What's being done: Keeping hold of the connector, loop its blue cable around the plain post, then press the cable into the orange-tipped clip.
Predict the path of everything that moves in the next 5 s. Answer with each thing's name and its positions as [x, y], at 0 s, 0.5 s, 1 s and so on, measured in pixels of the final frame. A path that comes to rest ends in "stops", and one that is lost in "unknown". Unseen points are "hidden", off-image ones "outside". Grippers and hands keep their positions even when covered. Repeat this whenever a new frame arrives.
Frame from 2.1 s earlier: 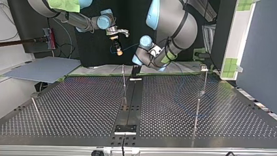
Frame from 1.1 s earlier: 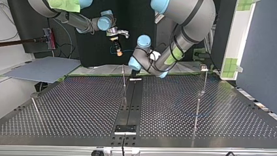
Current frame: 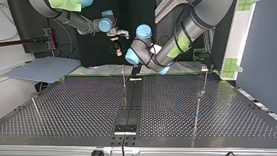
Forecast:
robot's left gripper: [146, 59] [147, 57] [146, 59] [147, 58] [144, 56] [139, 54] [137, 53] [140, 54] [143, 56] [146, 57] [149, 58]
robot's right gripper: [119, 53] [121, 53] [122, 52] [123, 52] [124, 52] [124, 51] [124, 51] [125, 51] stops

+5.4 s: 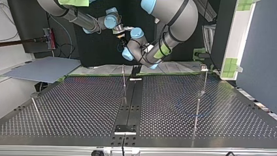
robot's left gripper: [150, 59] [149, 59] [148, 59] [150, 62] [149, 60] [150, 59] [150, 58] [150, 55] [150, 54] [151, 51] [150, 49]

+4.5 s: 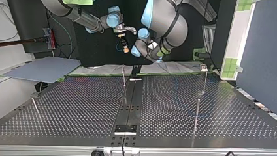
blue cable with connector: [172, 77] [172, 77] [171, 78] [172, 78] [172, 77] [172, 76] [171, 76] [169, 78] [168, 79] [167, 81] [165, 81]
robot's left gripper: [151, 51] [150, 49] [146, 49] [146, 53] [148, 57] [149, 58] [150, 56] [145, 61] [143, 66] [139, 66] [139, 64]
robot's right gripper: [126, 50] [126, 50] [126, 50] [122, 50] [118, 51] [113, 54] [109, 59] [107, 63] [104, 66] [101, 68] [100, 68]

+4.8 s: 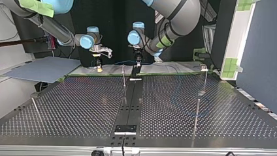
blue cable with connector: [165, 81] [165, 80] [165, 81] [165, 82] [164, 83] [164, 84] [164, 85] [163, 87] stops
robot's left gripper: [139, 65] [137, 63] [135, 62] [132, 67] [133, 70] [136, 74] [138, 77] [141, 79] [142, 82] stops
robot's right gripper: [100, 69] [100, 67] [97, 68] [96, 70] [96, 71] [95, 72] [93, 75] [91, 78] [87, 80] stops

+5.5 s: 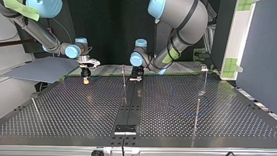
robot's left gripper: [139, 78] [134, 71] [133, 68] [129, 67] [128, 66] [127, 66] [128, 63] [131, 63] [133, 64] [135, 62] [139, 59]
robot's right gripper: [87, 81] [88, 80] [88, 80] [89, 80] [89, 80] [89, 80] [90, 80] [90, 80] [90, 80] [91, 80] [93, 78]

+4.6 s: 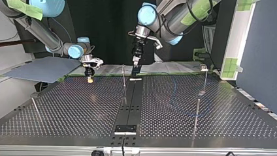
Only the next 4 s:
robot's left gripper: [135, 62] [141, 57] [151, 51] [154, 41] stops

